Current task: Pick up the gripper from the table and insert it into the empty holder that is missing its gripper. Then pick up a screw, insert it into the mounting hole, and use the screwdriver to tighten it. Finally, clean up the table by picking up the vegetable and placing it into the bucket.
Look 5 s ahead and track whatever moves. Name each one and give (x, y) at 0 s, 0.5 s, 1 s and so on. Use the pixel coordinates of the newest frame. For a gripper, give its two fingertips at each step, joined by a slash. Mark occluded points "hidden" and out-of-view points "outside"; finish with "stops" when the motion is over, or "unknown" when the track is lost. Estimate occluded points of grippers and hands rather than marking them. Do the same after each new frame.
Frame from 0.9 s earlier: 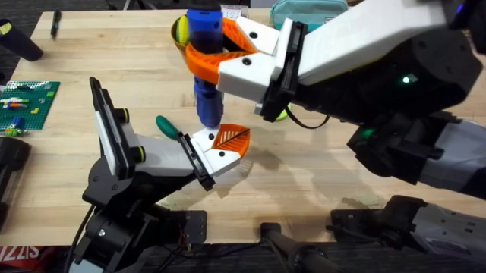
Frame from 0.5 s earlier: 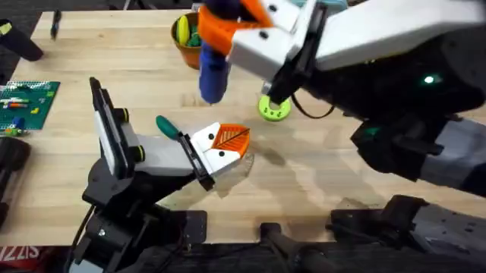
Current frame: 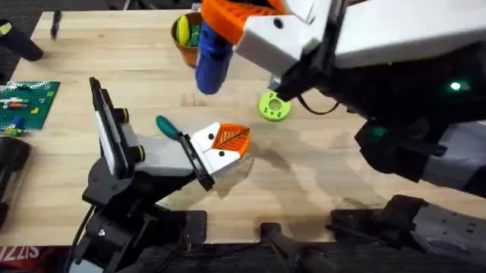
blue electric screwdriver: (220, 25) (213, 52) (216, 65) (217, 67) (217, 69) (217, 62) (216, 59) (214, 61) (213, 62) (213, 62) (219, 50)
robot's right gripper: outside (195, 26)/(195, 24) (199, 39)/(199, 37) (206, 35)/(206, 34) (200, 38)/(201, 37) (202, 26)/(202, 25) (201, 27)/(201, 26) (198, 31)/(198, 30) stops

